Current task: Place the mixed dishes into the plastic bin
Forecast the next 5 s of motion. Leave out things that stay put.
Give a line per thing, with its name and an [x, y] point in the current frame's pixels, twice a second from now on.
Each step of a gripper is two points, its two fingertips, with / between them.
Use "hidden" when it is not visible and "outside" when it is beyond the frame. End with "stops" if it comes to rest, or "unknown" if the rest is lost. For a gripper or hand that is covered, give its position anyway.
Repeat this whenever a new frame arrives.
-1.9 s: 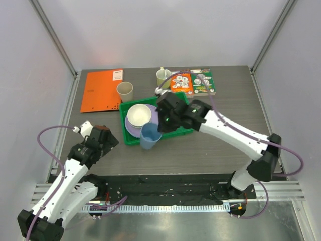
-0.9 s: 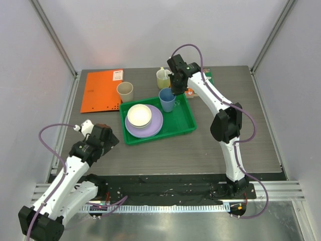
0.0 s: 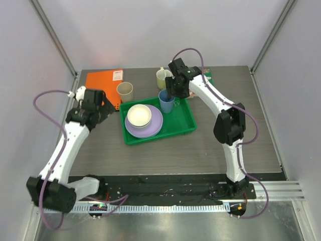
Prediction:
beige cup: [125, 92] [125, 92] [126, 92] [132, 89] [133, 80] [147, 86] [170, 110] [178, 115] [178, 115] [179, 113] [179, 113]
robot's left gripper: [95, 122]/[110, 110] [104, 95]/[117, 86] [110, 96]/[121, 88] [124, 93]/[125, 92] [122, 78]/[122, 78] [140, 88]/[140, 88] [163, 112]/[163, 112] [171, 112]/[171, 112] [162, 111]/[175, 110] [136, 104]/[155, 100] [125, 111]/[143, 107]
robot's right gripper: [169, 99]/[179, 98] [178, 96]/[193, 96] [185, 104]/[200, 105] [191, 111]/[206, 113] [193, 110]/[207, 112] [191, 90]/[203, 94] [183, 94]/[196, 98] [178, 112]/[191, 114] [187, 116]/[187, 116] [187, 112]/[188, 112] [188, 111]/[188, 111]

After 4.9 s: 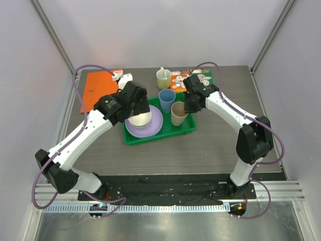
blue cup: [167, 100] [167, 100] [167, 100] [167, 100] [167, 100] [168, 100] [178, 102] [180, 105] [169, 111] stops
beige cup: [179, 113] [180, 112] [180, 112] [181, 112] [181, 112] [181, 112] [188, 116] [189, 120] [181, 125] stops
green plastic bin: [157, 118] [157, 118] [157, 118] [157, 118] [157, 118] [158, 118] [164, 118] [165, 120] [157, 128] stops
purple plate: [144, 121] [144, 121] [144, 121] [144, 121] [144, 121] [144, 121] [151, 118] [152, 119] [143, 130] stops
cream bowl: [139, 116] [139, 116] [139, 116] [139, 116] [139, 116] [140, 116] [144, 111] [145, 112] [135, 123] stops
robot's left gripper: [126, 110]/[144, 106] [120, 114]/[138, 109] [115, 117]/[134, 111] [106, 124]/[124, 116] [107, 128]/[124, 119] [107, 129]/[124, 121] [107, 131]/[124, 123] [105, 131]/[122, 123] stops
robot's right gripper: [187, 112]/[188, 112] [188, 108]/[189, 108] [182, 110]/[194, 110] [200, 118]/[213, 120] [193, 121]/[205, 123] [192, 123]/[196, 124] [198, 133]/[199, 133] [197, 138]/[198, 138] [190, 141]/[192, 141] stops

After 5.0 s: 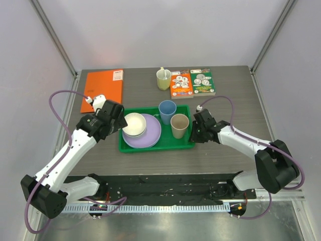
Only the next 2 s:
robot's left gripper: [103, 131]/[121, 123] [103, 131]/[121, 123] [102, 131]/[119, 123] [101, 124]/[119, 115] [91, 119]/[109, 107]
robot's right gripper: [190, 141]/[192, 141] [189, 139]/[191, 139] [189, 137]/[197, 139] [208, 111]/[216, 114] [213, 103]/[221, 106]

